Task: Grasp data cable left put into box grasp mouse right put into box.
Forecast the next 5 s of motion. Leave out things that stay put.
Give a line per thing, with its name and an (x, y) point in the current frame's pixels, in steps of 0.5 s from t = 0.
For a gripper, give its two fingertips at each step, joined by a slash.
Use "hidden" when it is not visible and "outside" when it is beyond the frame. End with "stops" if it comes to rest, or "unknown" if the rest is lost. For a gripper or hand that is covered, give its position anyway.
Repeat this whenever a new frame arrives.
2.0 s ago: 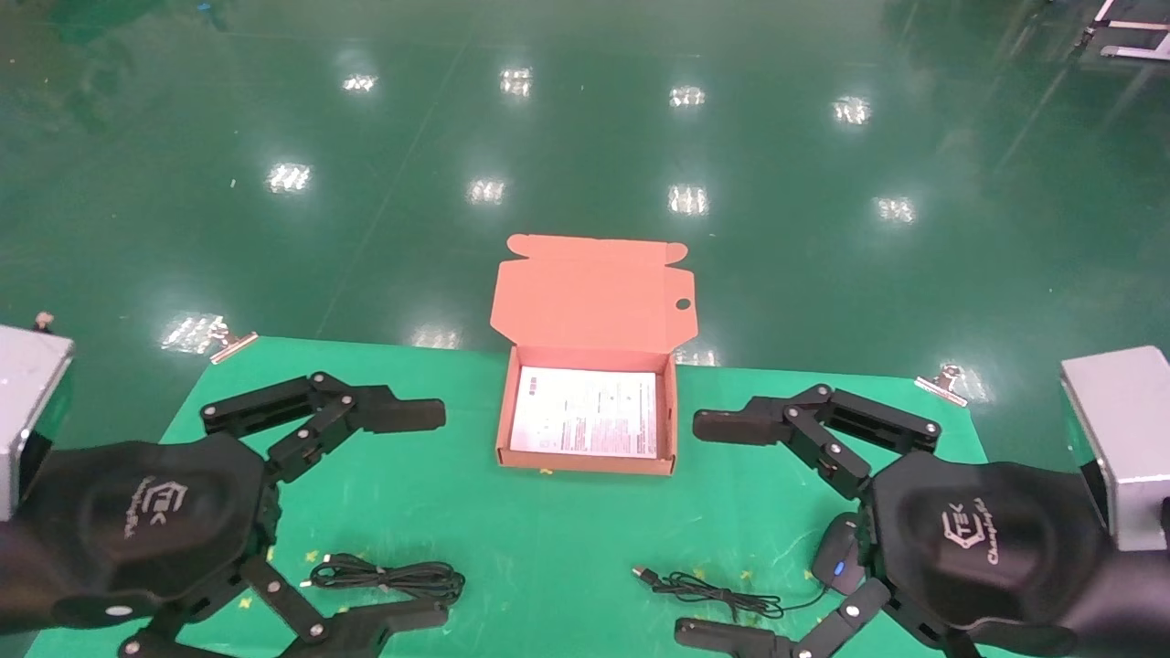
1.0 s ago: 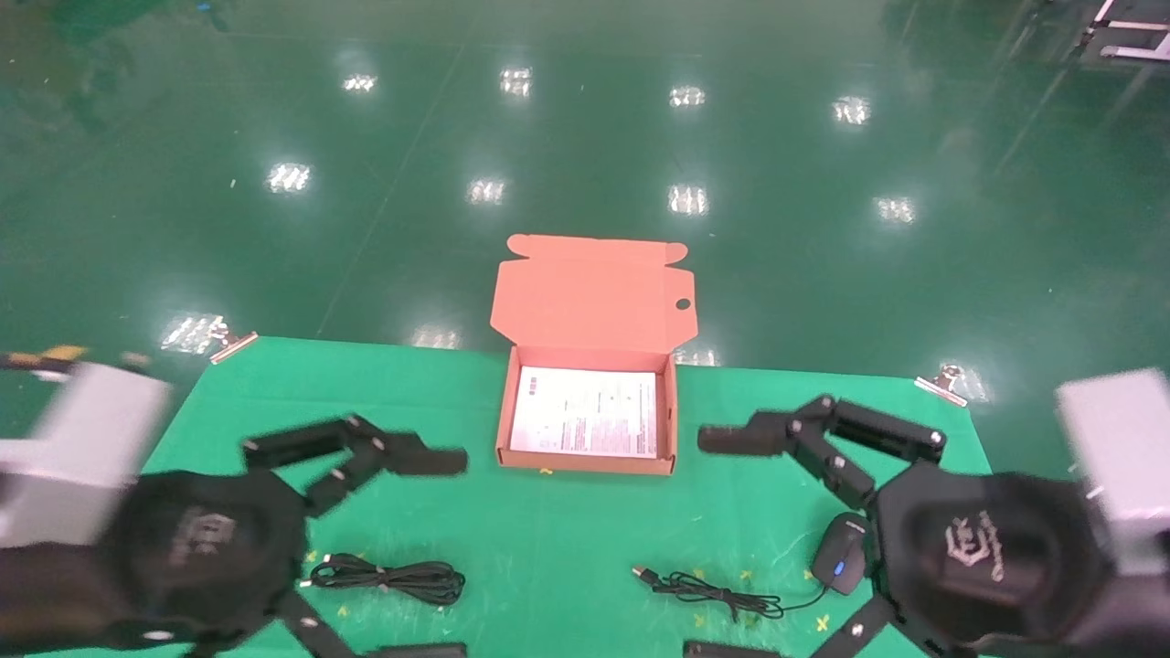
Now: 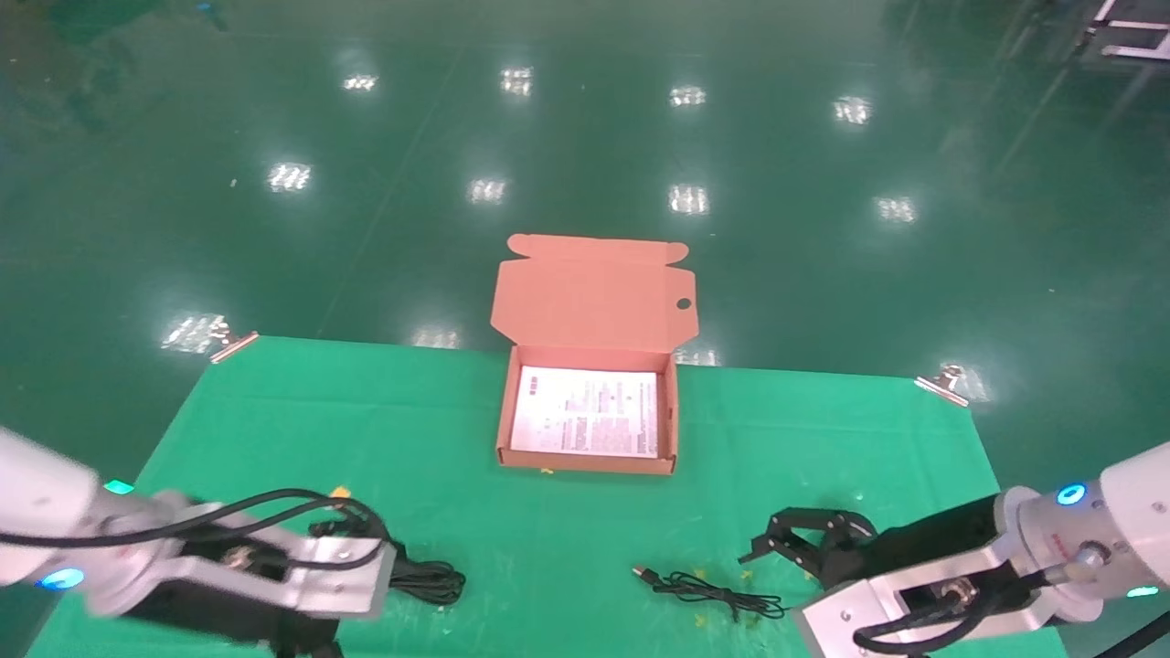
black coiled data cable: (388, 579) (388, 579) (388, 579) (388, 579) (388, 579) (388, 579) (388, 579) (389, 574) (344, 472) (412, 298) (428, 228)
black wired mouse: (808, 567) (808, 567) (808, 567) (808, 567) (808, 567) (808, 567) (808, 567) (808, 570) (845, 486) (674, 292) (600, 219)
robot's left gripper: outside/(410, 593) (360, 645)/(381, 560) (370, 640)/(379, 563) (380, 627)/(380, 555) (381, 621)/(380, 551) (383, 617)/(382, 554) (386, 606)/(385, 568) (384, 593)/(384, 580) (358, 472)/(356, 463) (410, 283)/(408, 273) (427, 225)/(424, 215)
robot's right gripper: outside/(752, 577) outside/(763, 578) (796, 650)/(768, 571) (762, 653)/(748, 576) (761, 645)/(750, 571) (758, 642)/(748, 577) (752, 629)/(746, 591) (751, 610)/(750, 600) (771, 447)/(771, 443) (637, 219)/(638, 214) (571, 156)/(572, 151)

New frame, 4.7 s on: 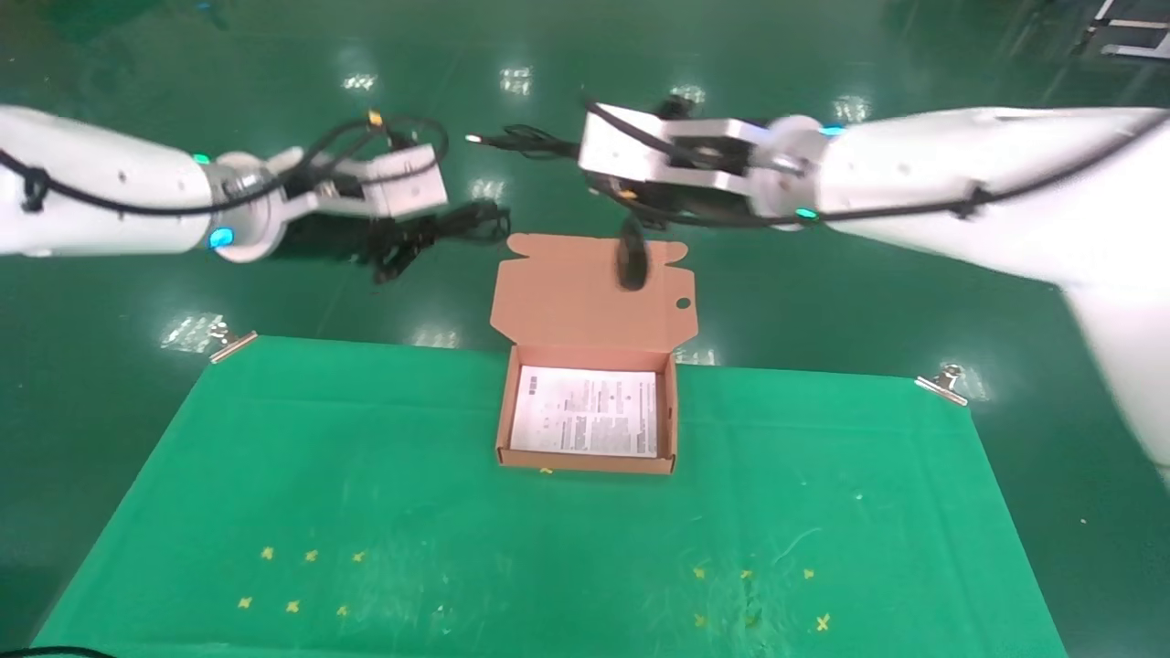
black coiled data cable: (439, 228) (420, 227) (390, 241) (351, 266) (344, 271) (344, 271) (367, 284) (426, 317) (485, 350) (534, 381) (569, 402)
black wired mouse: (605, 214) (596, 223) (586, 269) (576, 340) (573, 375) (573, 400) (575, 416) (582, 419) (589, 421) stops
robot's left gripper: (424, 247)/(421, 237) (415, 230)/(412, 220) (356, 267)/(353, 257) (325, 286)/(322, 277) (324, 287)/(322, 277) (324, 287)/(322, 277) (328, 288)/(326, 278) (381, 319)/(379, 309) (467, 361)/(465, 352) (534, 398)/(534, 390) (568, 407)/(567, 399)
robot's right gripper: (598, 179)/(599, 174) (565, 163)/(566, 157) (563, 235)/(563, 230) (558, 296)/(558, 291) (535, 347)/(535, 342) (563, 379)/(564, 375) (579, 393)/(580, 388) (599, 385)/(604, 369) (677, 369)/(690, 327) (750, 368)/(770, 304) (807, 366)/(829, 292)

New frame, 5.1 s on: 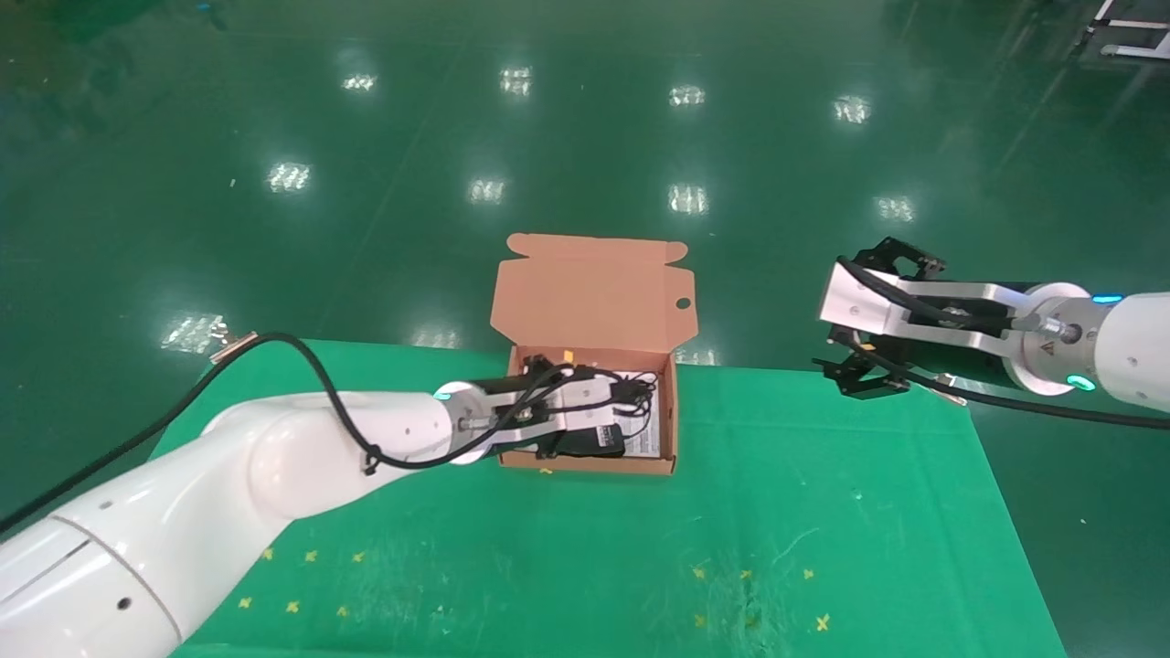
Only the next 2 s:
robot's left gripper: (571, 406)/(570, 398) (570, 403)/(569, 392) (541, 339)/(536, 312) (524, 341)/(506, 288) (528, 405)/(499, 343)
robot's right gripper: (814, 364)/(835, 289) (822, 362)/(841, 286) (827, 311)/(848, 232) (815, 329)/(836, 249) (759, 424)/(783, 347)

